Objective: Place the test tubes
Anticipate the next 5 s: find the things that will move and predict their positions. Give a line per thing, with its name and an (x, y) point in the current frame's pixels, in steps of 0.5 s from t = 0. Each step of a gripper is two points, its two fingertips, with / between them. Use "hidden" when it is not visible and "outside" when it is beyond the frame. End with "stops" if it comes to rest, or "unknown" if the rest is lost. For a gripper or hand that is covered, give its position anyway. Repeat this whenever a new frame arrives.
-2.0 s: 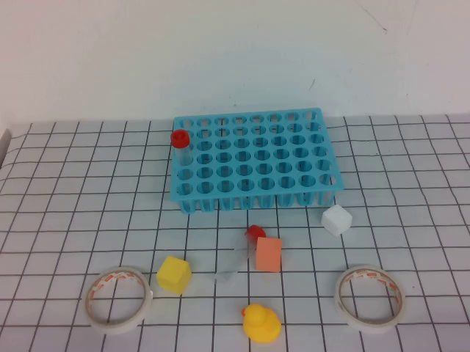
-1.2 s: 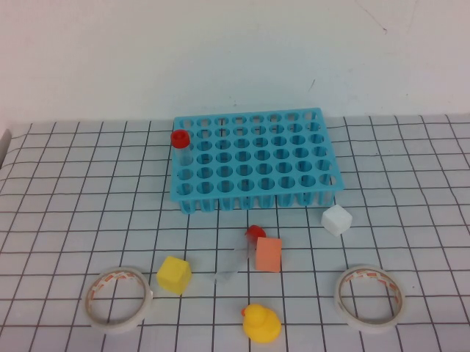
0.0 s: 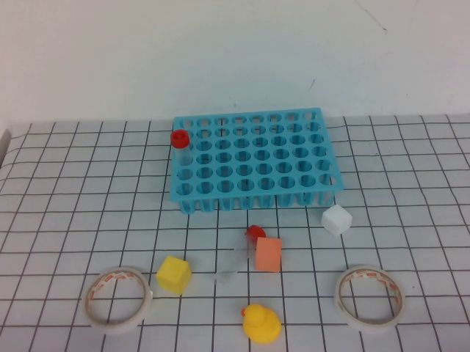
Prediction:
clear test tube with red cap: (240, 253) (240, 253) (240, 253) (240, 253) (240, 253) (240, 253) (240, 253) (252, 257) (261, 234) (248, 193) (235, 174)
orange cube: (269, 254) (269, 254) (269, 254) (269, 254) (269, 254) (269, 254) (269, 254) (281, 270) (284, 274) stops
left gripper: outside outside outside outside outside (217, 264)/(235, 270) (228, 279)/(247, 284) (229, 283)/(249, 290) (230, 268)/(249, 282) (238, 228)/(248, 262) (237, 209)/(246, 244)
right gripper: outside outside outside outside outside outside outside outside outside (457, 199)/(463, 188) (383, 180)/(392, 167)

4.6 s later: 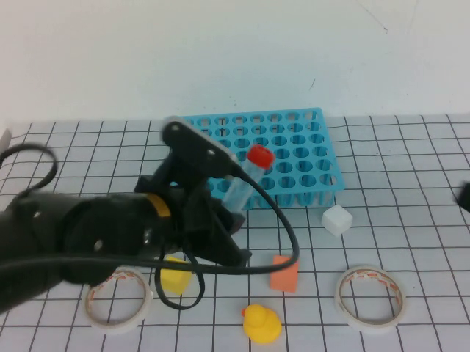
clear test tube with red cap: (245, 185) (233, 172) (221, 159) (214, 151) (214, 151) (214, 152) (213, 136) (212, 126) (212, 126) (211, 124) (208, 113)
left gripper: (239, 219)/(248, 257) (236, 207)/(246, 240) (233, 194)/(245, 223) (231, 186)/(244, 213) (231, 186)/(244, 213) (234, 191)/(245, 220) (212, 216)/(214, 273) outside outside outside outside
right gripper: (457, 199)/(463, 188) (364, 175)/(375, 162) (271, 150)/(286, 136) (210, 132)/(228, 119) (198, 125)/(217, 114) (198, 129)/(217, 116) (196, 116)/(215, 98) (194, 109)/(214, 87) (194, 109)/(214, 88) (193, 107)/(214, 87) (189, 96)/(210, 82)

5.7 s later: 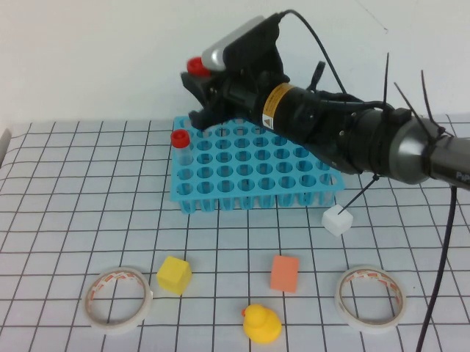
clear test tube with red cap: (202, 98) (199, 111) (195, 125) (198, 133) (200, 140) (203, 152) stops
right gripper: (184, 80)/(205, 74) (181, 96)/(201, 90) (178, 111)/(197, 106) (180, 120)/(199, 115) (182, 126)/(201, 122) (174, 127)/(205, 124) (191, 86)/(218, 81) (297, 101)/(315, 90) (445, 149)/(454, 132) outside outside

